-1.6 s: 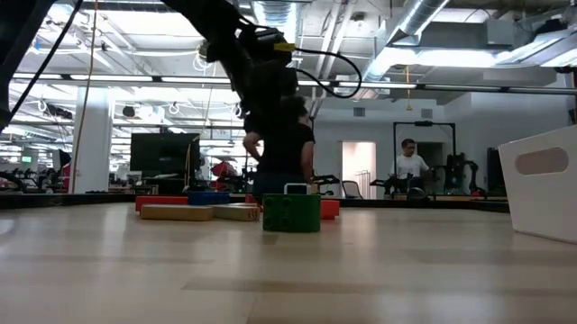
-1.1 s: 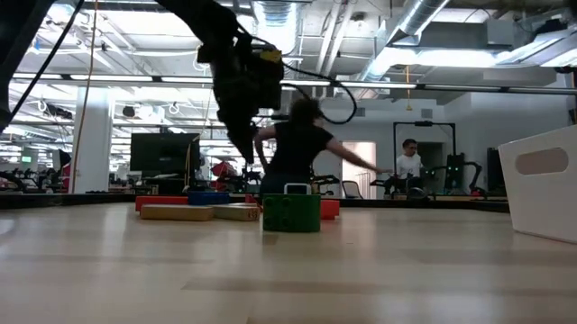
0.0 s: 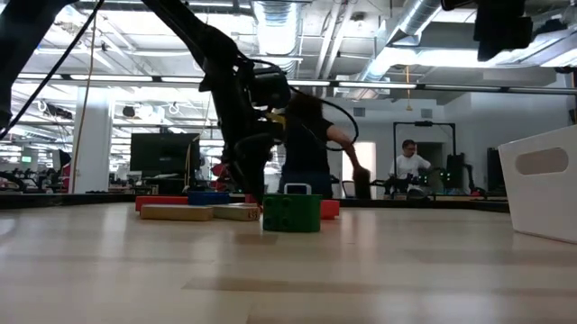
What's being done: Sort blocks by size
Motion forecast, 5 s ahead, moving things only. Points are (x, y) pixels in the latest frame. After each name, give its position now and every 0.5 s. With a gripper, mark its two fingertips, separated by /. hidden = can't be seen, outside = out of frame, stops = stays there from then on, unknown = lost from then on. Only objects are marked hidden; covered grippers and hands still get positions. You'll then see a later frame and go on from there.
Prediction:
small red block: (254, 200) hidden hidden hidden (347, 26) (345, 30) (345, 23) (349, 18) hidden hidden hidden
robot's left gripper: (250, 199)/(258, 200) (247, 207)/(250, 208) (256, 196)/(258, 193) (312, 113)/(311, 96) (349, 37)/(343, 16) (348, 44)/(343, 24) (345, 32)/(340, 12) (353, 23)/(348, 3) (346, 52)/(340, 17) (293, 152)/(298, 128) (262, 168)/(260, 153)
robot's right gripper: (480, 42)/(482, 63) (456, 41)/(461, 61) (438, 50)/(444, 69) (366, 48)/(364, 61) (356, 17)/(350, 29) outside/(352, 7) (336, 18)/(333, 26) (336, 24)/(333, 26) (370, 24)/(368, 30) outside outside

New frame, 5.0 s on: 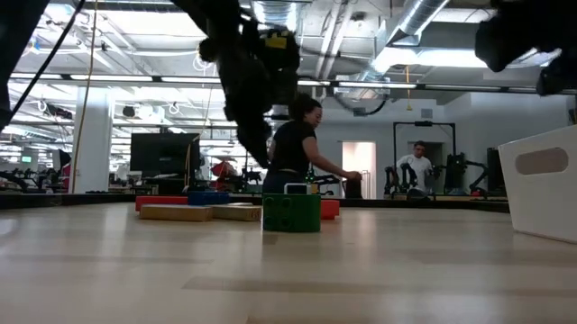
large red block: (316, 209) (314, 209) (312, 209) (319, 140) (325, 58) (325, 2) (327, 1) hidden hidden (465, 9) hidden
robot's left gripper: (262, 168)/(260, 153) (308, 178)/(319, 170) (302, 214)/(312, 212) (296, 210)/(300, 207) (331, 61)/(326, 39) outside outside outside outside (346, 19)/outside (305, 135)/(311, 110)
robot's right gripper: outside (498, 31)/(487, 56) (474, 26)/(465, 47) (462, 6)/(453, 31) outside outside outside outside outside outside outside

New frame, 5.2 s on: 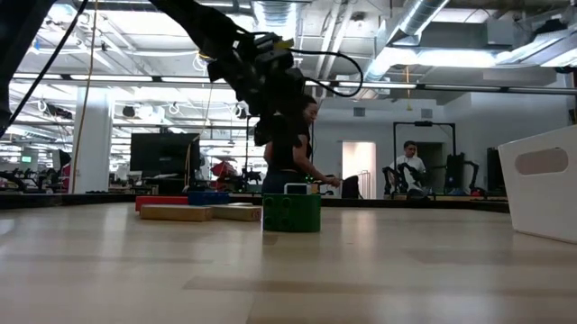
green studded block: (291, 212) (291, 212) (291, 212) (291, 212) (292, 210) (292, 208) (327, 176) (413, 98) hidden hidden hidden
robot's left gripper: (299, 145)/(303, 124) (273, 127)/(258, 104) (283, 125)/(268, 101) (311, 160)/(301, 140) (287, 204)/(270, 197) (275, 225)/(264, 223) (302, 186)/(301, 180) (413, 90)/(416, 77) (522, 77)/(531, 62) (563, 95)/outside (443, 74)/(451, 53)
robot's right gripper: outside outside (563, 23)/(570, 50) outside outside outside outside (567, 56)/(575, 67) (541, 62)/(555, 72) (545, 62)/(560, 71) (547, 57)/(556, 69)

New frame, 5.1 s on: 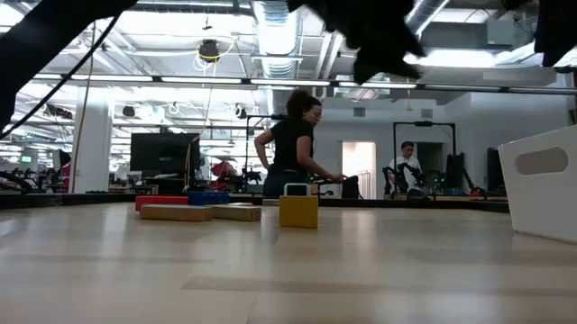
yellow block: (298, 212) (298, 212) (298, 212) (298, 212) (298, 212) (298, 212) (392, 166) (486, 120) (561, 84) hidden hidden
robot's left gripper: (418, 75)/(424, 57) (335, 113)/(333, 97) (269, 154)/(266, 141) (294, 170)/(285, 162) (298, 190)/(290, 187) (303, 213)/(297, 215) (334, 176)/(336, 173) (458, 93)/(463, 85) (563, 92)/outside (373, 137)/(377, 120) (220, 162)/(228, 154)
robot's right gripper: (544, 54)/(550, 67) (541, 26)/(537, 46) (548, 31)/(546, 50) (521, 45)/(523, 60) (518, 43)/(520, 57) (518, 43)/(519, 55) (526, 43)/(528, 56) (512, 39)/(523, 49) (496, 39)/(508, 48) (493, 39)/(504, 48) (488, 36)/(499, 45)

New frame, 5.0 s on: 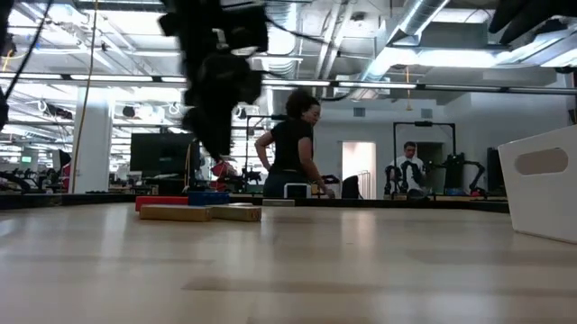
large blue block: (208, 200) (208, 200) (210, 200) (230, 186) (321, 109) (438, 18) hidden hidden hidden (563, 217) (442, 244)
wooden block: (234, 208) (234, 208) (238, 208) (255, 209) stops
robot's left gripper: (220, 162)/(228, 154) (196, 186)/(216, 176) (197, 211)/(216, 207) (226, 201)/(231, 199) (315, 126)/(319, 118) outside outside outside outside outside outside
robot's right gripper: (488, 36)/(499, 45) (488, 36)/(498, 45) (487, 34)/(497, 44) (487, 34)/(497, 44) (484, 40)/(494, 48) (489, 52)/(496, 56) (487, 56)/(492, 59) (449, 58)/(458, 62) (431, 44)/(438, 50) (435, 37)/(442, 44) (435, 37)/(442, 44)

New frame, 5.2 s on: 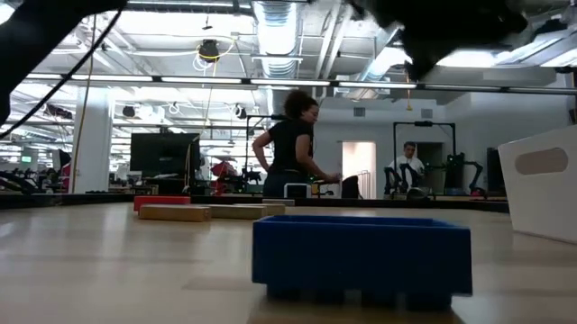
large blue block: (362, 262) (362, 262) (362, 262) (362, 262) (390, 221) (395, 51) hidden hidden hidden hidden hidden
robot's left gripper: (507, 37)/(509, 2) (338, 46)/(331, 14) (281, 139)/(231, 80) (313, 268)/(256, 270) (360, 247)/(370, 248) (381, 76)/(392, 57) outside outside outside outside (326, 46)/(340, 0)
robot's right gripper: (435, 37)/(442, 44) (436, 38)/(442, 44) (429, 39)/(436, 45) (417, 41)/(425, 48) (431, 8)/(437, 17) outside outside outside outside outside outside

